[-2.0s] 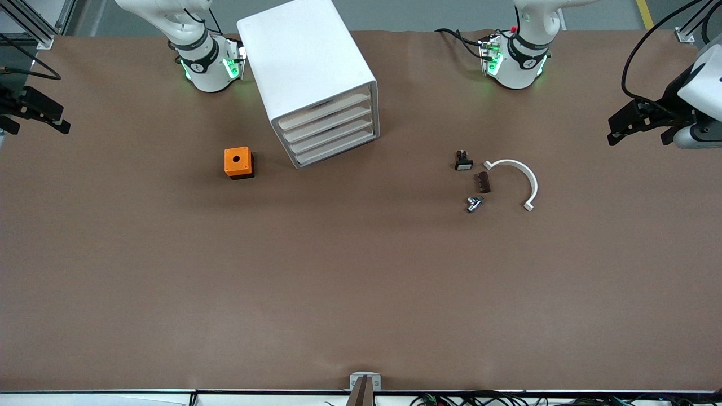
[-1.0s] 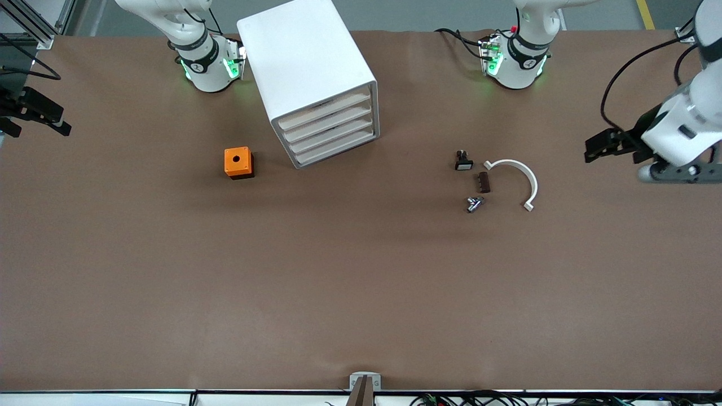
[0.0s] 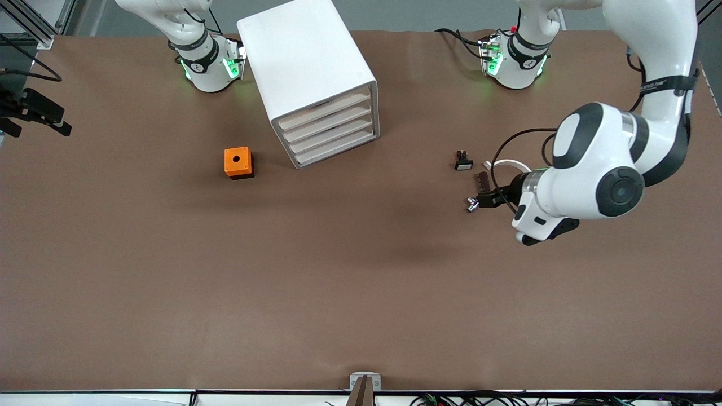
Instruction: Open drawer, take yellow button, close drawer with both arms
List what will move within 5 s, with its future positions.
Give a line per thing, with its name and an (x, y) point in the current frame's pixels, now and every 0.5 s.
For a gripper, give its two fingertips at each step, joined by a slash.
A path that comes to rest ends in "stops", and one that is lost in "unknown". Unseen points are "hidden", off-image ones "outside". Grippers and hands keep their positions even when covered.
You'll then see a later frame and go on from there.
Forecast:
robot's left gripper: (482, 197)/(515, 185) (445, 203)/(473, 183) (423, 204)/(444, 177) (414, 204)/(425, 172) (377, 203)/(377, 170) (361, 198)/(358, 165) (352, 192)/(348, 160) (349, 180)/(344, 149) (346, 155)/(341, 129) (337, 137)/(332, 118) (331, 119)/(328, 104)
robot's right gripper: (22, 133)/(68, 132) (27, 139)/(72, 139) (51, 176)/(91, 177) (47, 183)/(87, 185) (44, 180)/(83, 183) (45, 179)/(83, 184) (51, 177)/(88, 186) (59, 176)/(94, 188) (75, 176)/(109, 190) (80, 176)/(114, 192) (108, 177)/(139, 197)

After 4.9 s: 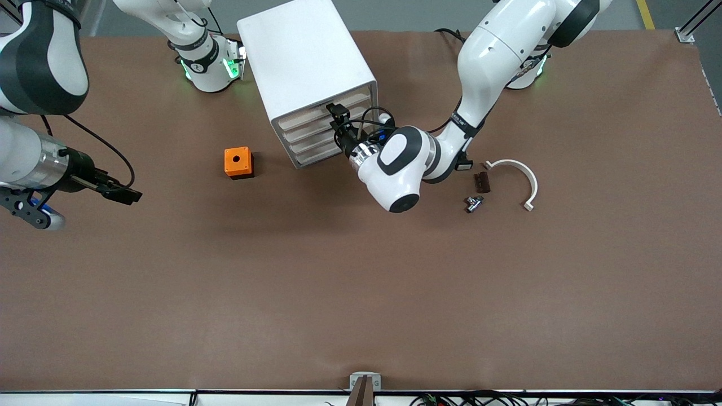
white cabinet drawer: (312, 76) (312, 76) (321, 98) (333, 126) stops
yellow push button with dark body: hidden hidden (324, 112) (335, 142) (336, 145) stops
robot's left gripper: (331, 121)/(328, 105) (330, 109)/(329, 103) (336, 122)/(335, 118) (348, 156)/(347, 152) (354, 177)/(351, 155) (384, 210)/(382, 180) (423, 228)/(421, 197) (443, 232)/(443, 200) (439, 231)/(444, 198) (436, 229)/(442, 197) (431, 235)/(437, 202)
robot's right gripper: (106, 176)/(138, 196) (117, 177)/(148, 198) (153, 170)/(183, 194) (221, 157)/(246, 185) (273, 146)/(296, 173) (302, 141)/(323, 168) (323, 141)/(341, 167) (328, 139)/(345, 164) (327, 135)/(344, 159) (329, 137)/(342, 156) (332, 143)/(340, 154)

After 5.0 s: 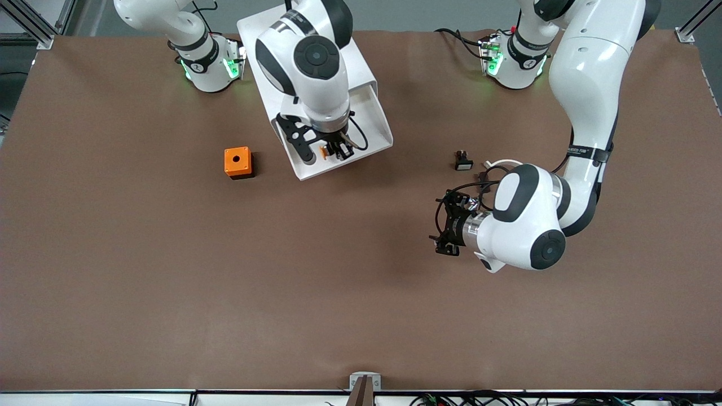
white cabinet drawer: (334, 130) (334, 130) (334, 130) (334, 130) (334, 130) (334, 130) (334, 130) (332, 125) (326, 109) (319, 93) (315, 81)
yellow push button with dark body: (335, 149) (256, 169) (158, 206) (113, 241) (103, 265) (115, 271) (120, 273) stops
robot's left gripper: (431, 236)/(437, 202) (411, 237)/(417, 204) (379, 220)/(396, 193) (348, 203)/(373, 184) (343, 197)/(371, 181) (343, 194)/(371, 181) (337, 190)/(367, 182) (333, 178)/(364, 173) (333, 157)/(364, 152) (329, 137)/(360, 133) (329, 131)/(359, 128)
robot's right gripper: (331, 143)/(339, 155) (258, 161)/(270, 172) (131, 204)/(145, 210) (93, 244)/(107, 246) (98, 266)/(112, 266) (111, 272)/(124, 273) (110, 274)/(128, 275) (97, 271)/(129, 271) (91, 242)/(125, 244) (59, 193)/(97, 195) (47, 181)/(87, 183)

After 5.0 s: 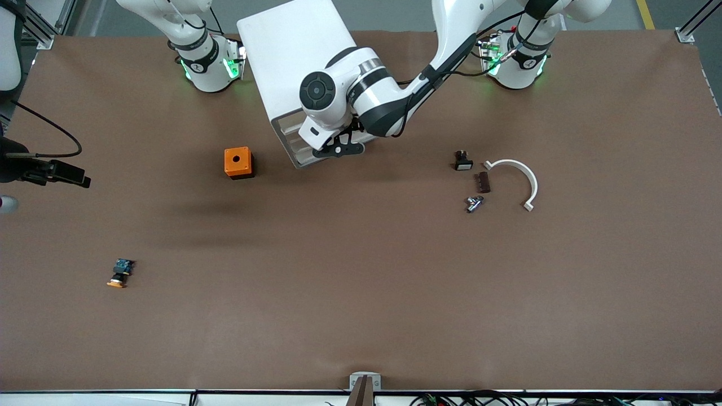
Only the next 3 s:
robot's left gripper: (329, 131)/(359, 128) (328, 127)/(358, 125) (339, 146)/(371, 141) (389, 191)/(422, 179) (471, 209)/(507, 192) (543, 188)/(584, 172) (592, 151)/(640, 141)
robot's right gripper: (47, 181)/(87, 183) (44, 183)/(88, 188) (21, 165)/(67, 171) (21, 157)/(64, 163) (12, 151)/(58, 152) outside/(47, 140) (7, 130)/(53, 133)

